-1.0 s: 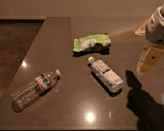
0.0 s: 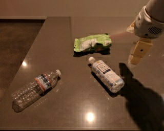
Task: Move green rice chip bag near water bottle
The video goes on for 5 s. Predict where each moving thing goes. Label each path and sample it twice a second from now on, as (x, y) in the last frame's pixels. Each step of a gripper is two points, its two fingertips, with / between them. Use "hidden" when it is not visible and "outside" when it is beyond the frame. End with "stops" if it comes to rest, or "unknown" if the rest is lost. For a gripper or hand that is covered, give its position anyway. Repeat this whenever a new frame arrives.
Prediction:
green rice chip bag: (92, 43) (92, 43) (92, 43) (92, 43) (92, 43) (88, 45) (80, 45) (69, 46) (57, 49) (54, 54) (52, 59)
robot gripper: (131, 66)/(127, 30) (119, 61)/(116, 30) (111, 58)/(108, 30) (105, 55)/(103, 31) (102, 53)/(100, 34) (97, 50)/(96, 42) (88, 49)/(87, 44) (78, 50)/(77, 44) (67, 52)/(66, 46) (64, 57)/(63, 51) (63, 60)/(62, 54)

